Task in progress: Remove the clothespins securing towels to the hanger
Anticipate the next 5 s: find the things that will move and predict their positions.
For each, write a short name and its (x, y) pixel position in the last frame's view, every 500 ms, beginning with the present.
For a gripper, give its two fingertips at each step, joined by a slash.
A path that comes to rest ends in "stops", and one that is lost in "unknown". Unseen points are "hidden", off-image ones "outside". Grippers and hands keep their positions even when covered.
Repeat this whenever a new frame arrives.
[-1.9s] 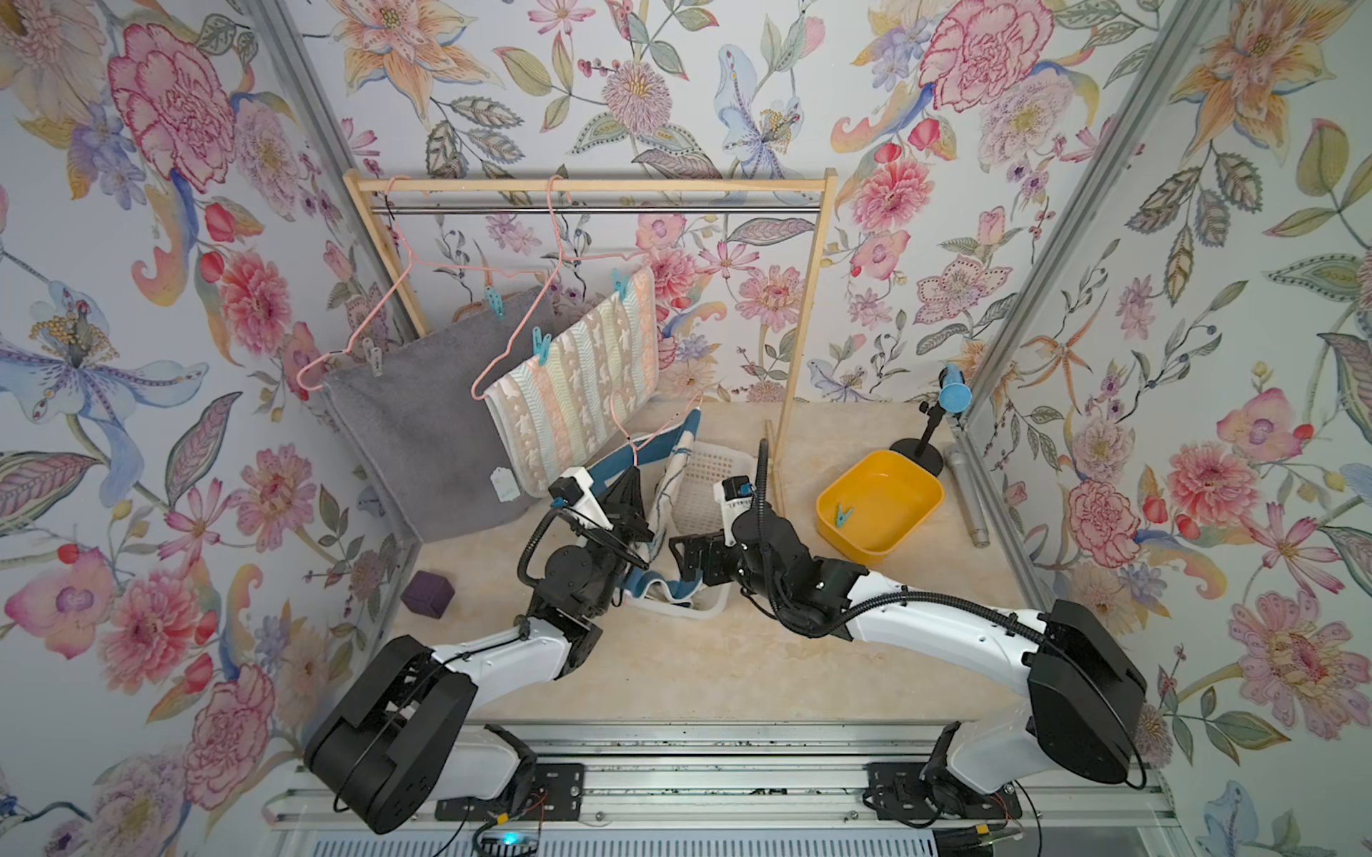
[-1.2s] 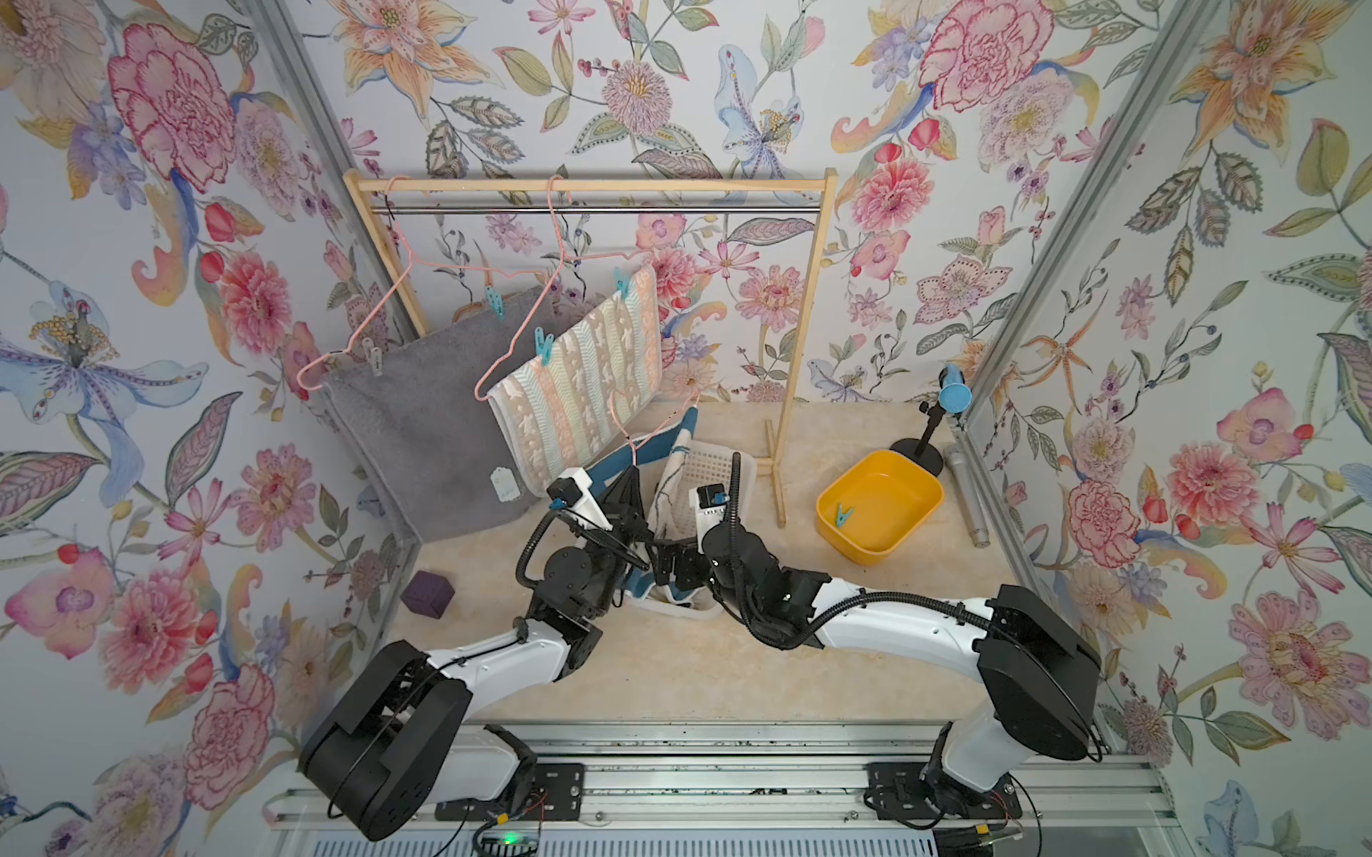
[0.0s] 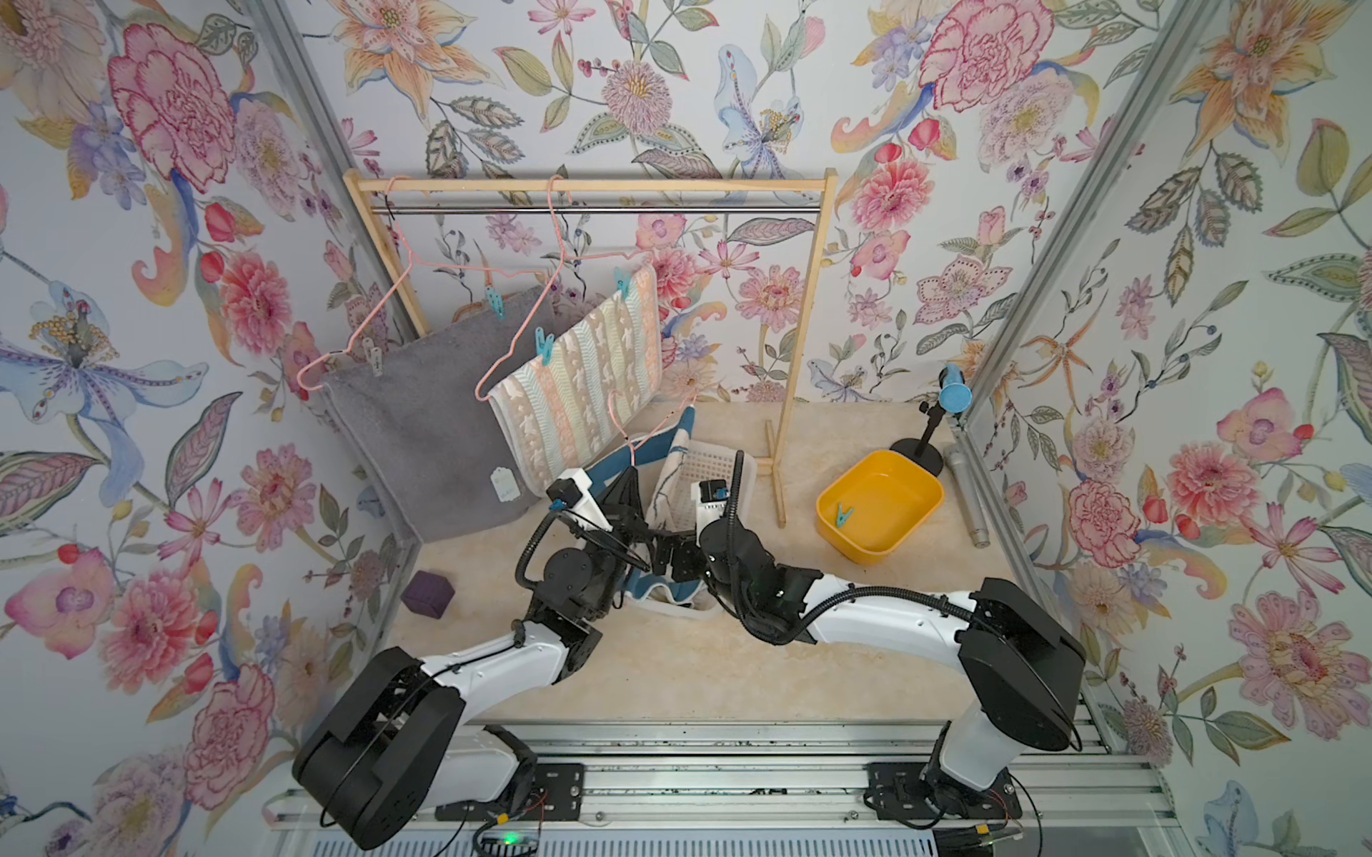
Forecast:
teal clothespin: hidden (645, 540) (645, 540) (646, 540) (648, 540) (650, 540) (650, 540) (656, 538) (667, 535) (683, 527) (707, 510)
robot's right gripper: (647, 532)/(695, 526) (678, 537)/(720, 538) (681, 523)/(720, 529) (658, 536)/(688, 549) (647, 530)/(675, 542) (649, 532)/(667, 540) (647, 532)/(660, 537) (648, 535)/(655, 538) (659, 533)/(665, 536) (674, 528)/(680, 531) (714, 506)/(719, 509)

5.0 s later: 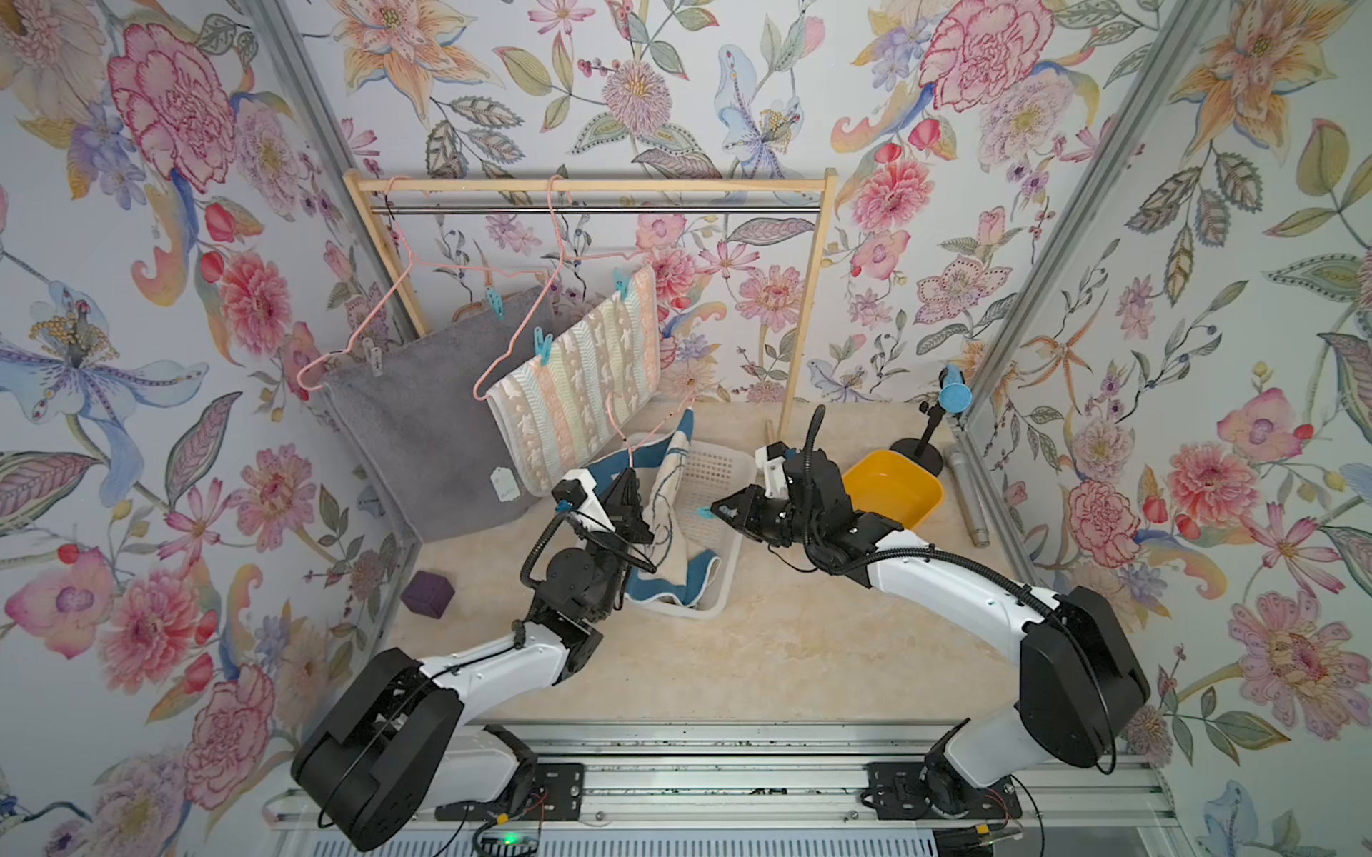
teal clothespin: (707, 510) (832, 493) (851, 516) (855, 521) hidden hidden hidden hidden hidden hidden hidden
robot's right gripper: (714, 506)/(719, 509) (834, 488)/(840, 492) (863, 513)/(872, 517) (849, 473)/(898, 491) (735, 477)/(768, 485) (665, 496)/(688, 503) (652, 500)/(668, 505) (652, 506)/(658, 508) (650, 503)/(660, 506) (654, 505)/(654, 505) (660, 499)/(660, 499)

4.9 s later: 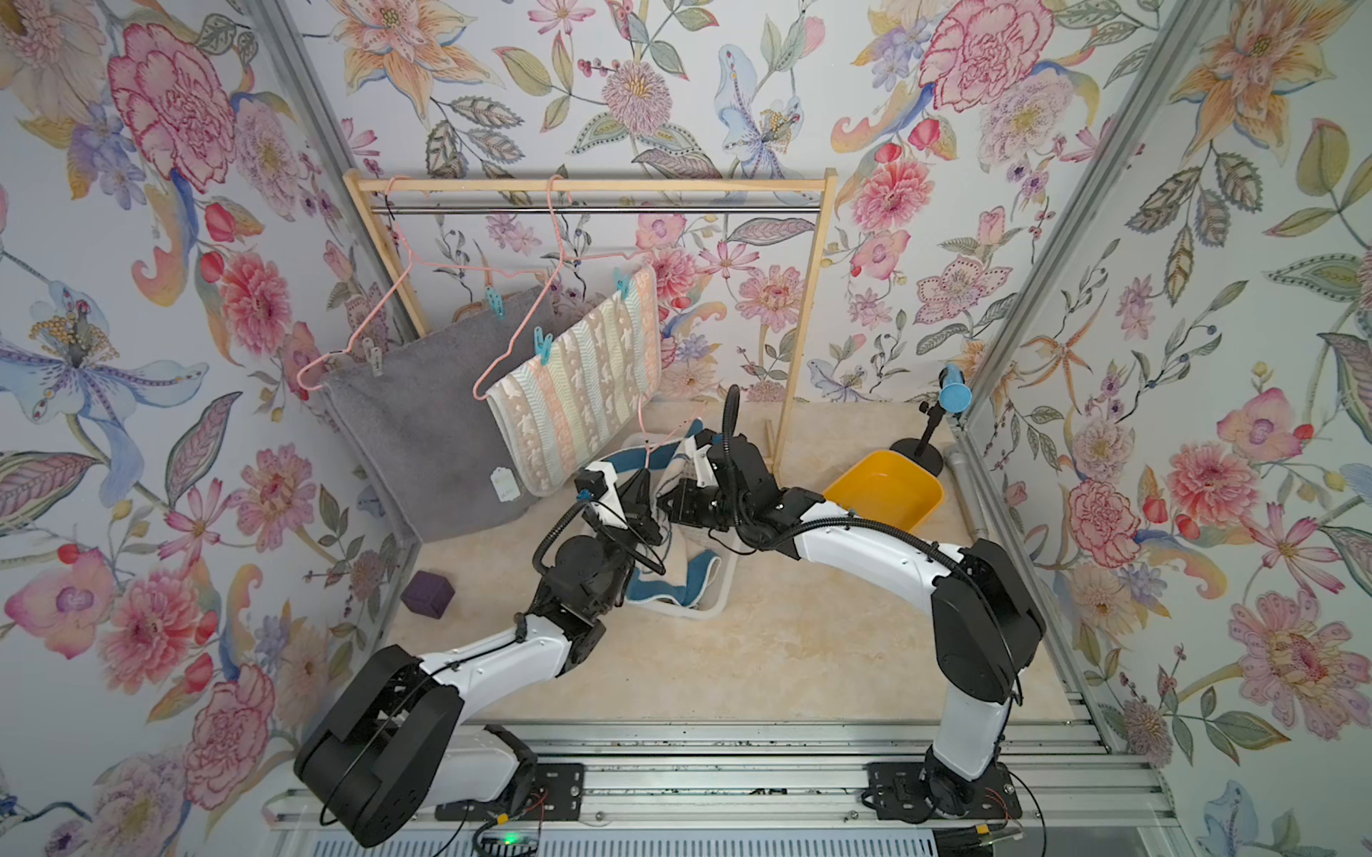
blue and cream towel: (660, 510) (669, 508) (680, 503) (691, 492) (698, 474) (699, 464) (688, 474) (672, 512) (669, 523) stops
pink wire hanger: (660, 448) (657, 445) (654, 440) (629, 424) (627, 425) (624, 424) (610, 412) (608, 401) (640, 346) (676, 263) (709, 236)
robot's left gripper: (645, 472)/(646, 472) (630, 467)/(631, 467) (616, 466)/(618, 466) (597, 455)/(598, 455) (588, 460)/(589, 460) (593, 469)/(594, 468) (582, 451)/(584, 451) (574, 435)/(575, 435) (606, 379)/(607, 379) (665, 271)/(667, 272) (695, 235)/(696, 236)
robot's right gripper: (657, 502)/(658, 502) (688, 497)/(689, 497) (735, 463)/(736, 464) (744, 436)/(745, 436) (722, 381)/(723, 382) (715, 354)/(716, 355) (684, 376)/(684, 376) (684, 469)/(684, 469) (669, 504)/(714, 502) (697, 500)/(742, 497) (694, 519)/(739, 515)

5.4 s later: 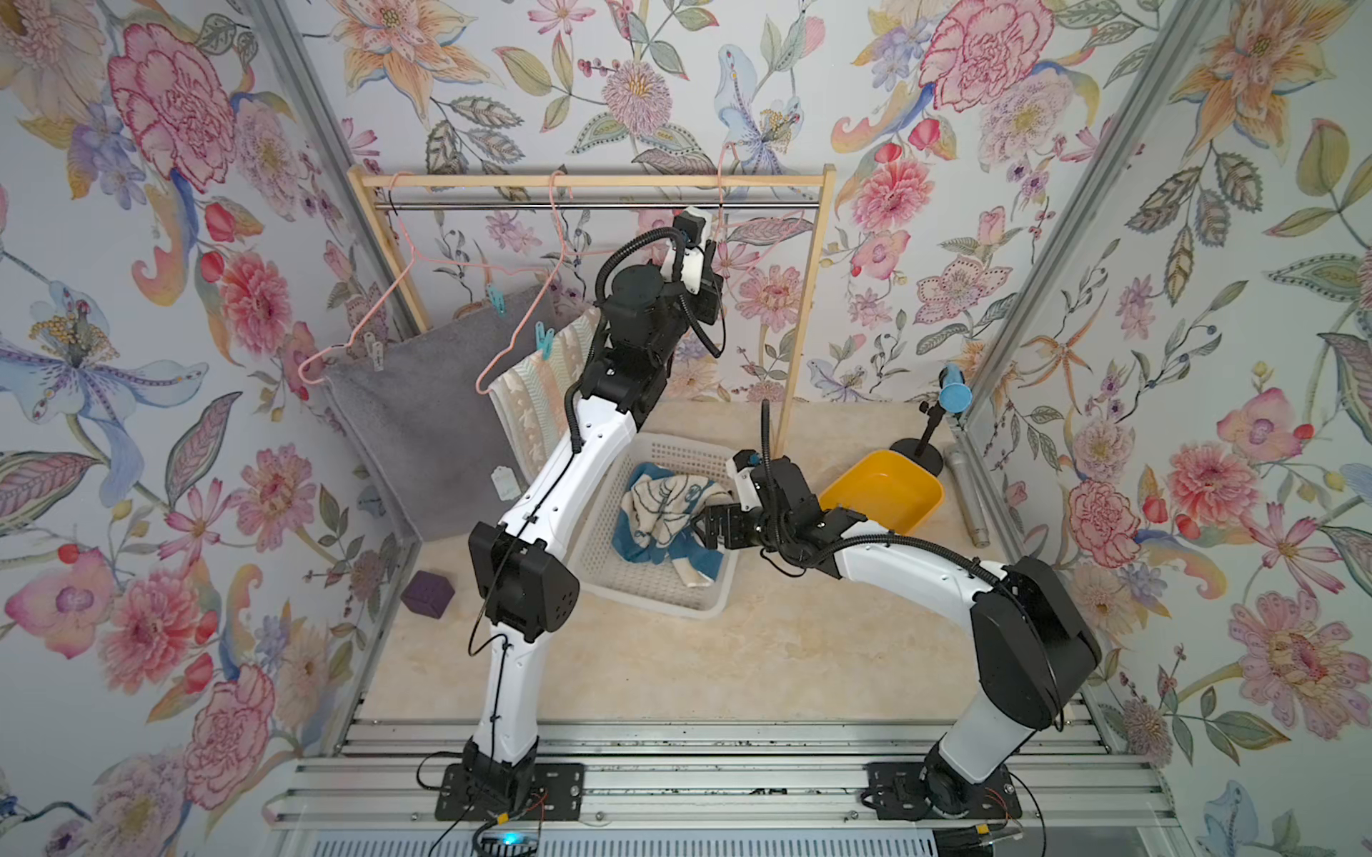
pink wire hanger: (725, 238) (758, 265) (776, 285) (771, 296) (778, 300) (779, 300) (771, 300) (770, 300) (773, 302) (781, 304) (789, 304)
robot's left gripper: (711, 244)/(713, 244) (759, 271)/(760, 272) (760, 269)/(781, 277) (677, 215)/(740, 244) (485, 232)/(554, 254) (506, 293)/(556, 312) (509, 300)/(558, 318) (497, 290)/(544, 305) (525, 299)/(552, 310) (539, 295)/(552, 301) (551, 303)/(553, 304)
robot's right gripper: (692, 524)/(736, 519) (695, 527)/(738, 522) (701, 536)/(745, 531) (700, 542)/(743, 537) (686, 555)/(726, 547) (677, 563)/(717, 546) (688, 561)/(728, 540) (696, 562)/(736, 536) stops

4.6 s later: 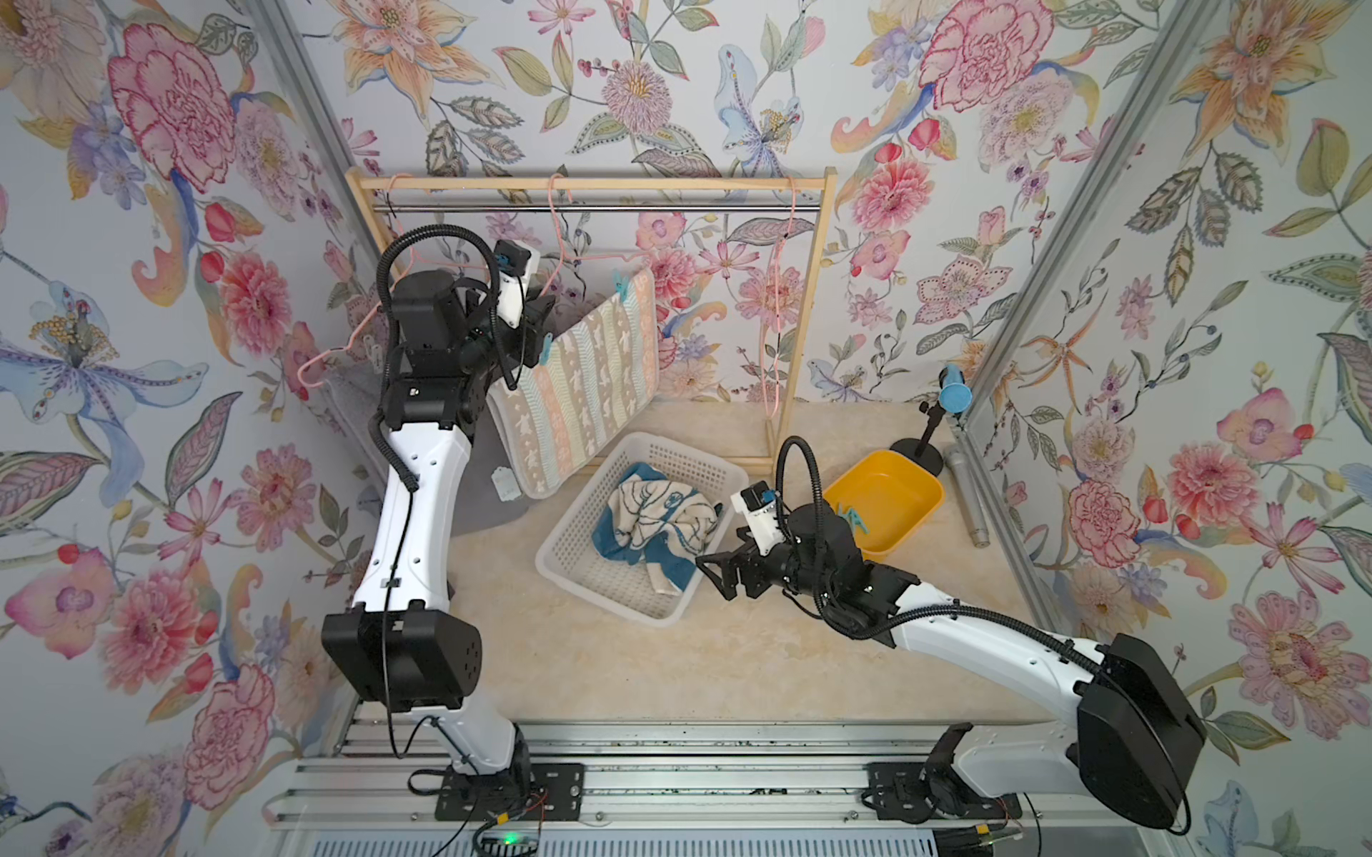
pastel striped towel: (579, 381) (607, 373) (583, 364) (583, 361) (585, 376) (577, 414) (597, 444) (620, 462) (643, 477) (661, 490) (666, 496)
pink wire hanger: (562, 289) (577, 285) (557, 264) (547, 256) (539, 270) (540, 318) (568, 355) (594, 382) (619, 407) (640, 429) (649, 444)
teal clothespin: (545, 345) (557, 345) (542, 330) (535, 333) (528, 355) (531, 400) (552, 433) (579, 456) (606, 478) (630, 498) (639, 515)
teal clothespin: (622, 289) (643, 281) (622, 266) (619, 256) (616, 266) (610, 308) (631, 345) (654, 369) (675, 390) (694, 410) (700, 423)
robot's left gripper: (541, 293)/(552, 298) (551, 303)/(553, 303) (539, 281)/(541, 282) (527, 267)/(529, 267) (516, 301)/(518, 302) (523, 352)/(525, 353) (550, 389)/(551, 389) (554, 412)/(556, 413) (586, 430)/(587, 430) (628, 464)/(630, 464) (631, 500)/(633, 500)

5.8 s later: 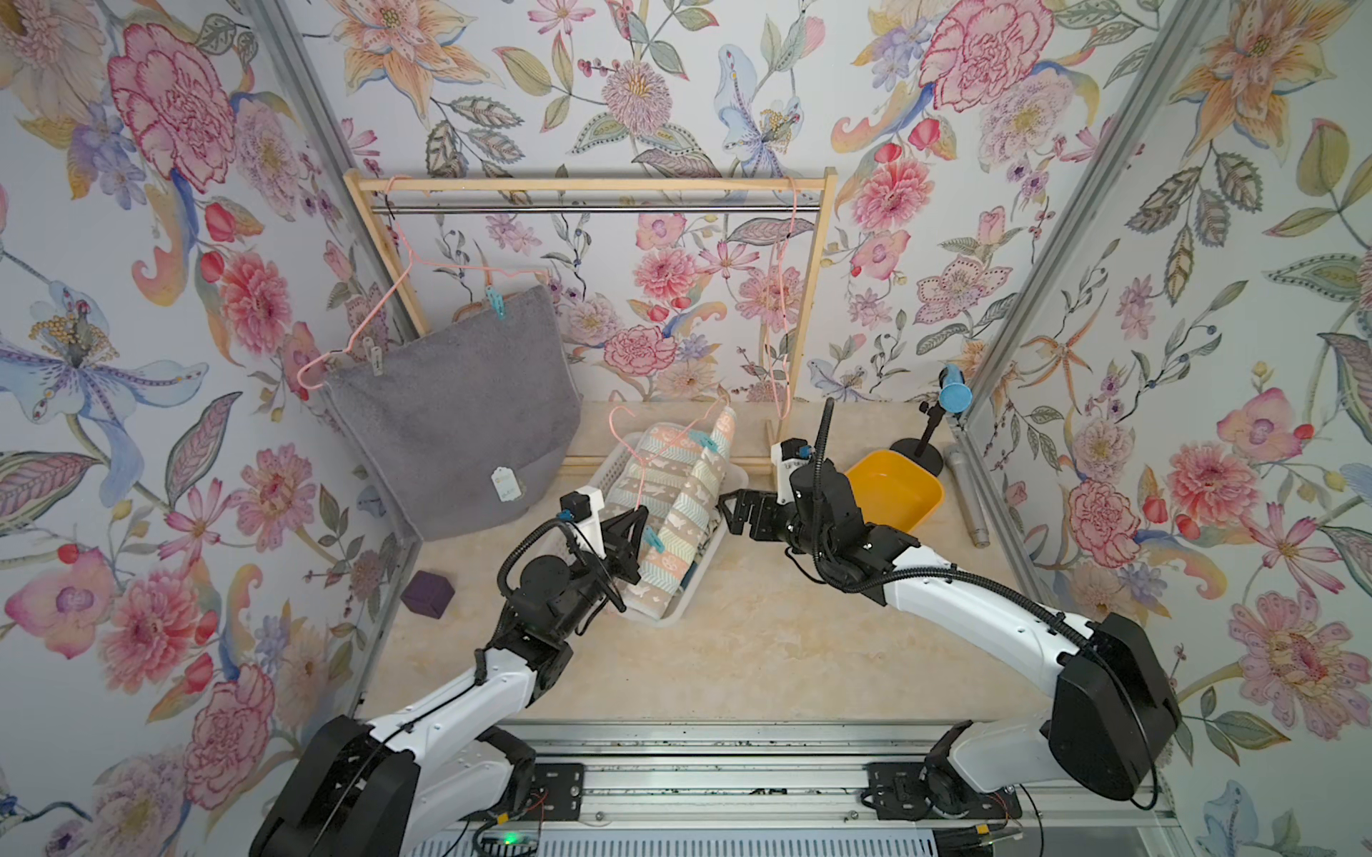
pink wire hanger: (662, 467) (673, 472) (682, 480) (687, 484) (690, 486) stops
teal clothespin: (654, 542) (662, 547) (670, 554) (673, 556) (675, 557) stops
teal clothespin: (710, 443) (716, 447) (725, 453) (730, 456) (734, 459) (734, 461) (733, 461) (737, 463) (743, 466) stops
robot's left gripper: (646, 511)/(647, 511) (657, 516)/(658, 516) (670, 522)/(671, 523) (676, 527)/(677, 528) stops
robot's right gripper: (721, 500)/(766, 503) (717, 484)/(760, 492) (717, 485)/(759, 493) (721, 466)/(765, 473) (740, 444)/(784, 454) (736, 446)/(780, 456) (719, 451)/(763, 459) (738, 448)/(781, 460) (759, 465)/(800, 479) (767, 464)/(805, 480) (748, 463)/(777, 480)

